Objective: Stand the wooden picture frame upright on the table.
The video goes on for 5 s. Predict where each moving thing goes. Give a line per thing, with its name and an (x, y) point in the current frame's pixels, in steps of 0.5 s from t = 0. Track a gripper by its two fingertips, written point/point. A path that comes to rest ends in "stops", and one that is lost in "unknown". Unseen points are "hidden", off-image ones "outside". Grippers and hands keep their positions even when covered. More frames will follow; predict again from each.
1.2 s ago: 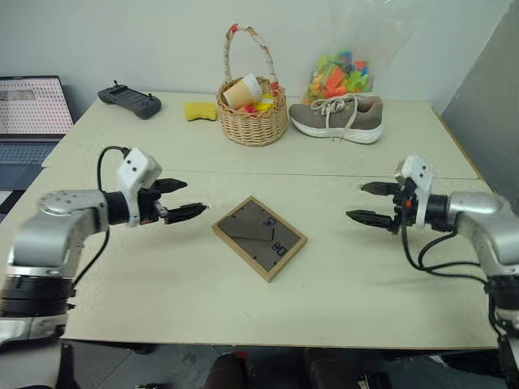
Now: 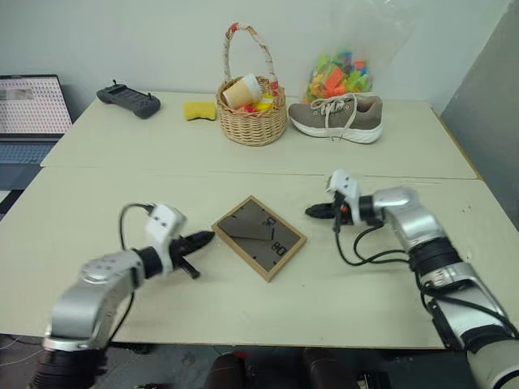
wooden picture frame: (259, 237) (275, 237) (283, 237) (278, 235) (273, 233) (275, 221) (280, 204) (281, 182) (280, 178) (283, 179) (289, 187)
left gripper: (213, 233)/(215, 235) (235, 233)/(236, 235) (249, 234)/(251, 234) (257, 245)/(262, 240) (266, 256)/(273, 247) (268, 246)/(274, 239) (266, 229)/(271, 224) (270, 212)/(276, 208) (270, 212)/(275, 207) (269, 211)/(274, 206) (271, 217)/(277, 212)
right gripper: (306, 211)/(305, 212) (310, 228)/(309, 230) (313, 233)/(313, 236) (306, 237)/(305, 239) (299, 240)/(298, 242) (301, 219)/(299, 224) (308, 182)/(303, 193) (286, 159)/(272, 178) (307, 161)/(296, 188) (328, 143)/(317, 181) (307, 153)/(307, 174)

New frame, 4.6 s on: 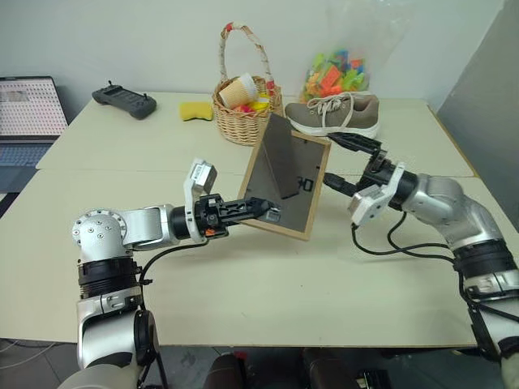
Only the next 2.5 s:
wooden picture frame: (285, 180) (289, 189) (274, 174) (257, 182) (254, 199) (257, 199)
left gripper: (269, 211)/(274, 206) (272, 218)/(277, 213) (237, 210)/(243, 210) (207, 216)/(223, 224) (200, 221)/(223, 238) (199, 214)/(220, 232)
right gripper: (327, 135)/(316, 175) (302, 158)/(304, 174) (285, 167)/(286, 183) (268, 194)/(265, 206) (272, 216)/(266, 231) (302, 217)/(295, 243)

